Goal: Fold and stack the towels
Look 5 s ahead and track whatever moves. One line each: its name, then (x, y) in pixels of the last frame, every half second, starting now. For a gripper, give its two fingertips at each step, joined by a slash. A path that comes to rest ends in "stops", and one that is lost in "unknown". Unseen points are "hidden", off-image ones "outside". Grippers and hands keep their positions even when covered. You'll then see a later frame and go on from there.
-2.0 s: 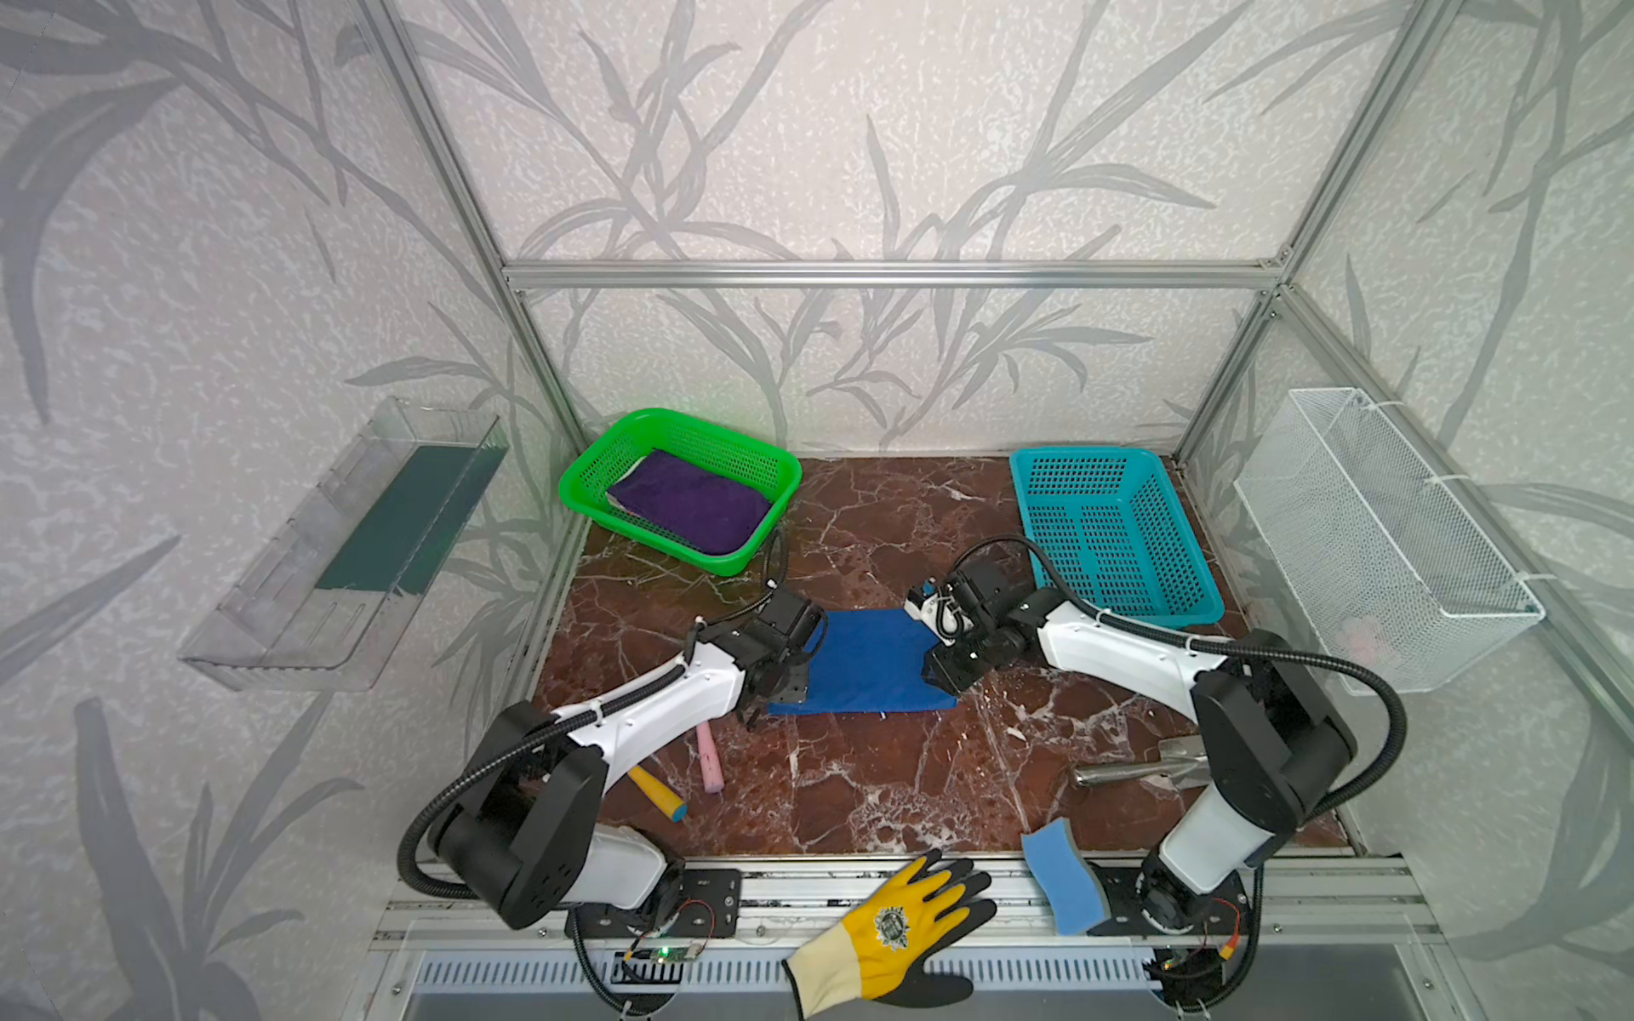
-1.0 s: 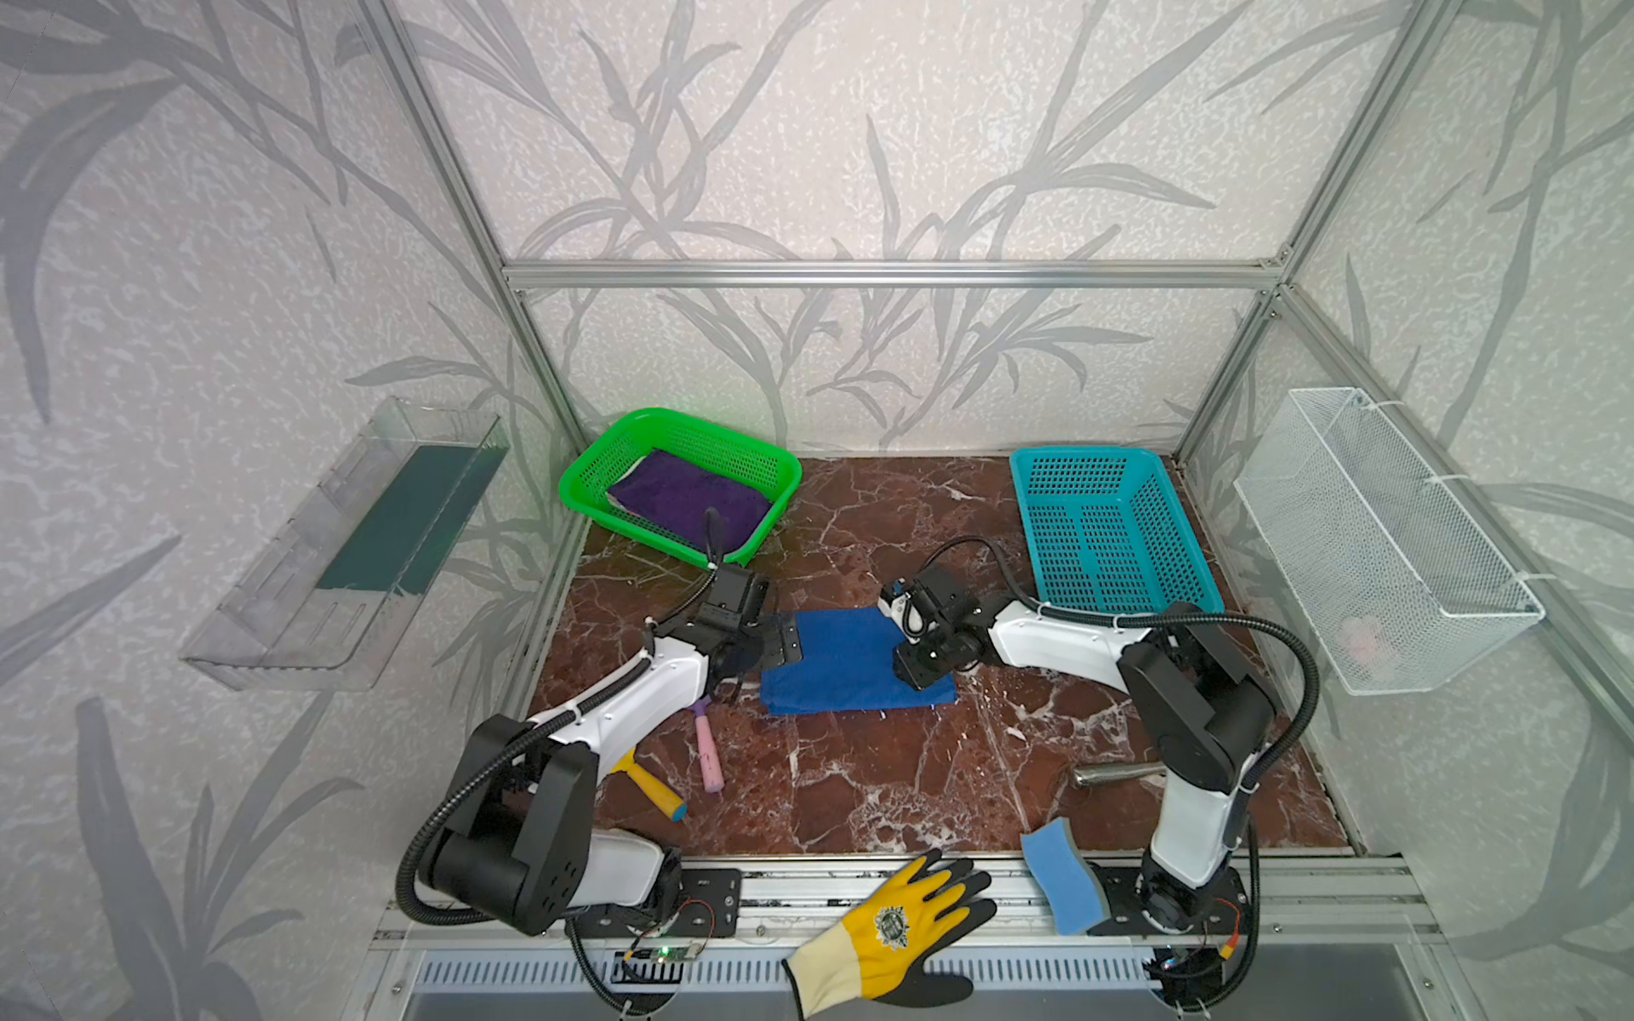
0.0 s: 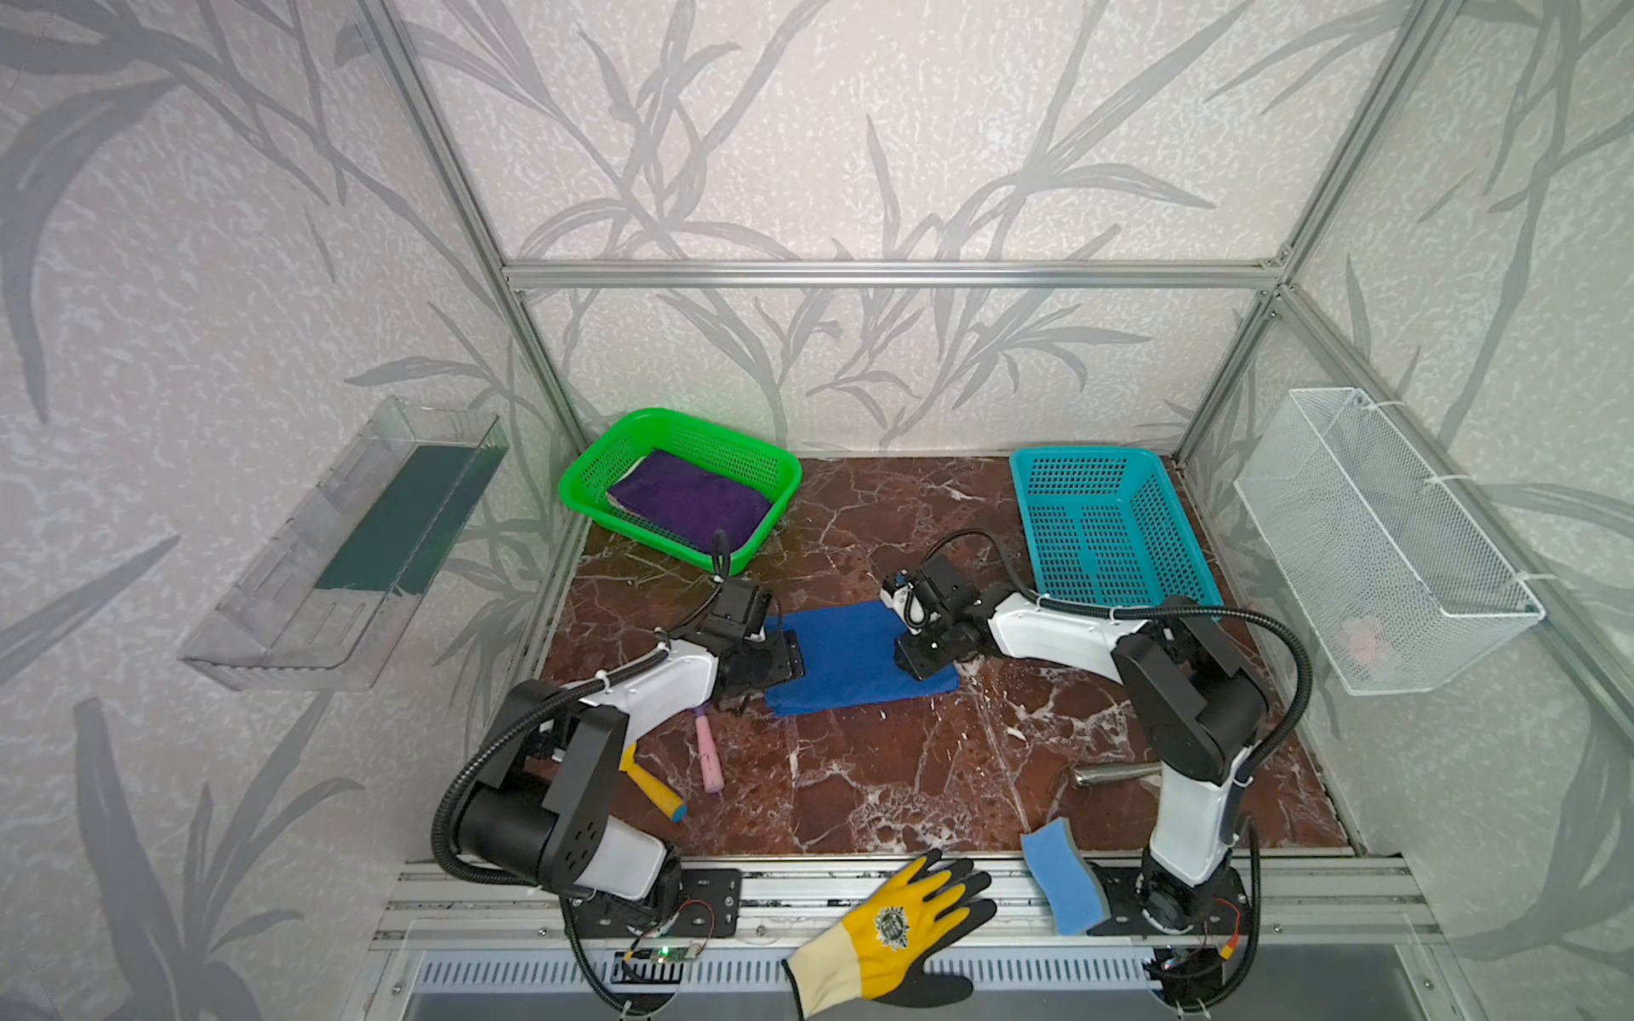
blue towel: (858, 656) (860, 656) (860, 656) (847, 632) (833, 607) (812, 581) (785, 543) (753, 513) (727, 503) (712, 503) (697, 503)
left gripper: (797, 674)/(792, 643) (798, 672)/(793, 649) (799, 671)/(794, 653) (794, 622)/(796, 609) (789, 573)/(798, 564) (782, 534)/(794, 527) (764, 495)/(777, 487) (719, 476)/(732, 469) (682, 473)/(696, 465) (670, 475)/(689, 470) (659, 477)/(682, 475)

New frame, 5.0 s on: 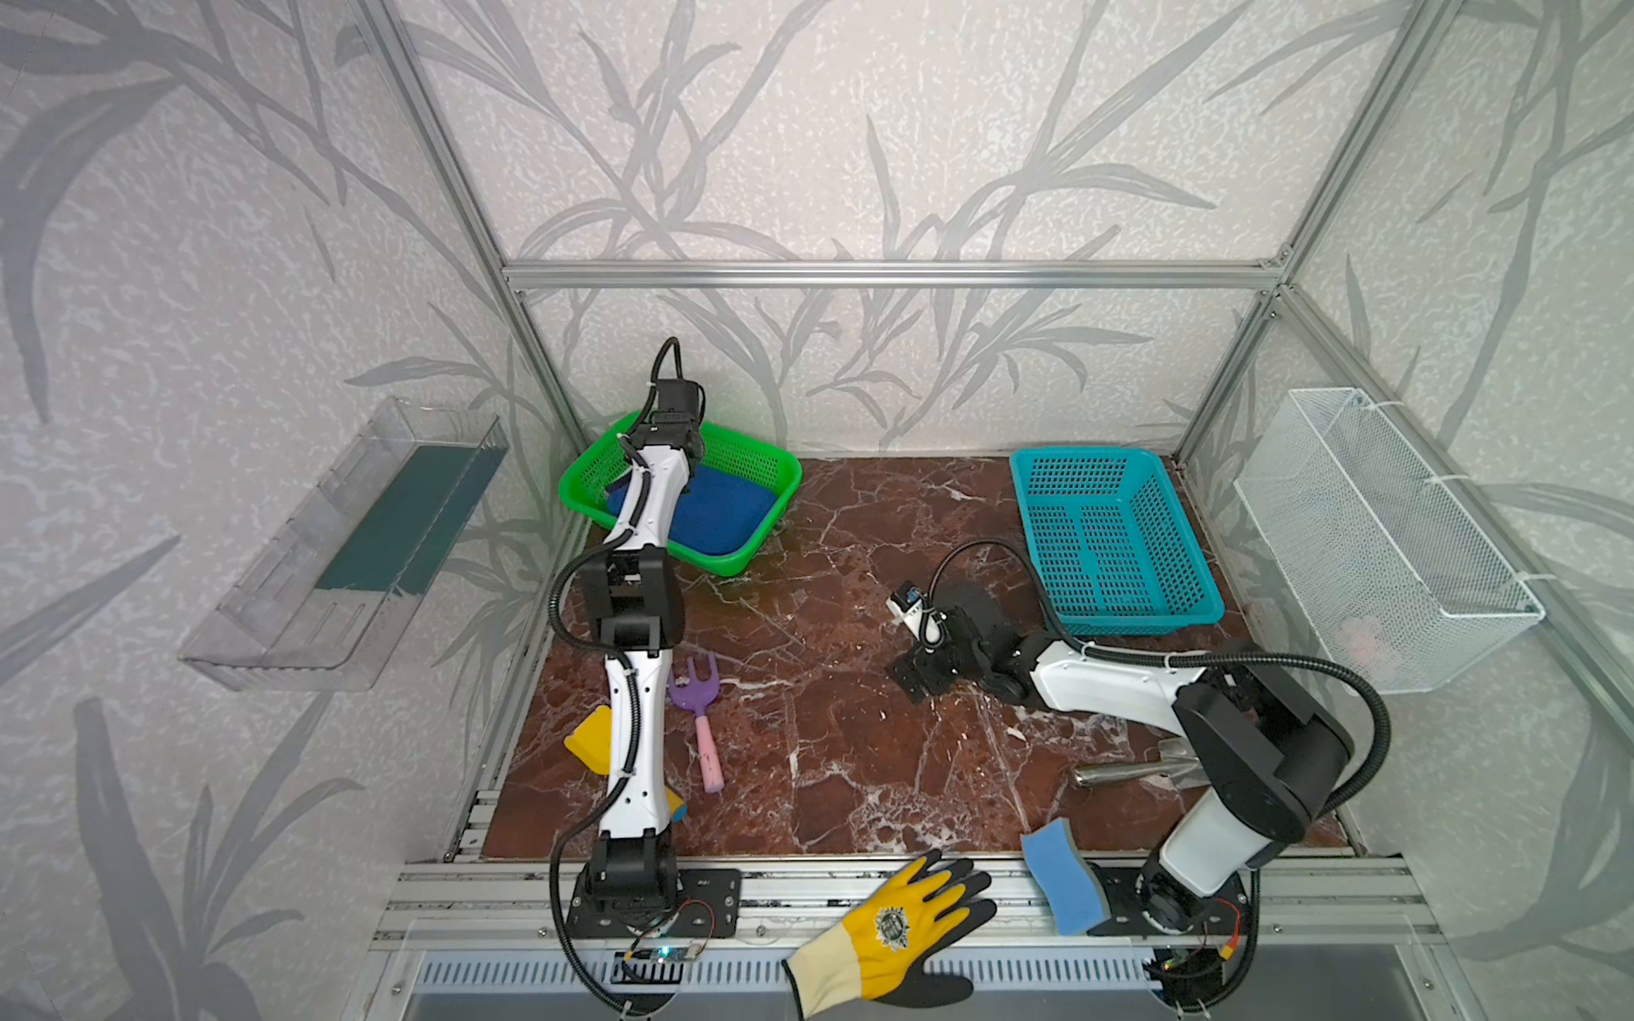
teal plastic basket: (1113, 533) (1113, 533) (1113, 533) (1113, 533) (1113, 533) (1111, 528) (1100, 508) stops
left gripper: (659, 477)/(682, 475) (648, 470)/(677, 464) (687, 444)/(689, 416) (735, 590)/(743, 549) (723, 638)/(728, 600) (728, 641)/(730, 607) (712, 625)/(712, 597) stops
right gripper: (888, 671)/(911, 697) (889, 673)/(914, 701) (896, 661)/(917, 689) (960, 643)/(978, 676) (1042, 646)/(1052, 684) (1047, 641)/(1054, 679) (1047, 618)/(1054, 648) (1039, 618)/(1046, 650) stops

